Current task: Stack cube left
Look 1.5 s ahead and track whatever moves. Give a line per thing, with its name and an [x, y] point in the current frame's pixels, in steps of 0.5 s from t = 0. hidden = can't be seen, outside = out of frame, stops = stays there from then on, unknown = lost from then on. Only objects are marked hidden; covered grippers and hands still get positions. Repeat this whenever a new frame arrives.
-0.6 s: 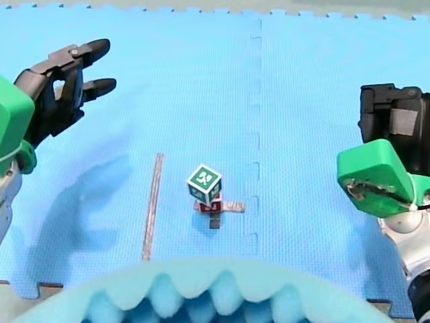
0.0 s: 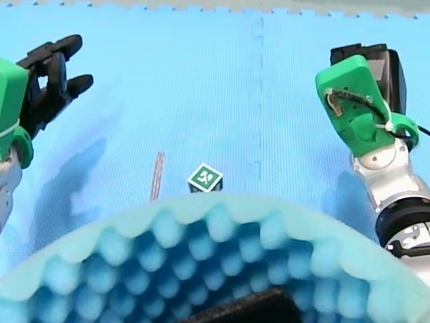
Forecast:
robot's left hand: [76, 61] [83, 49] [87, 48] [93, 50]
robot's right hand: [321, 76] [325, 77] [327, 85] [328, 89]

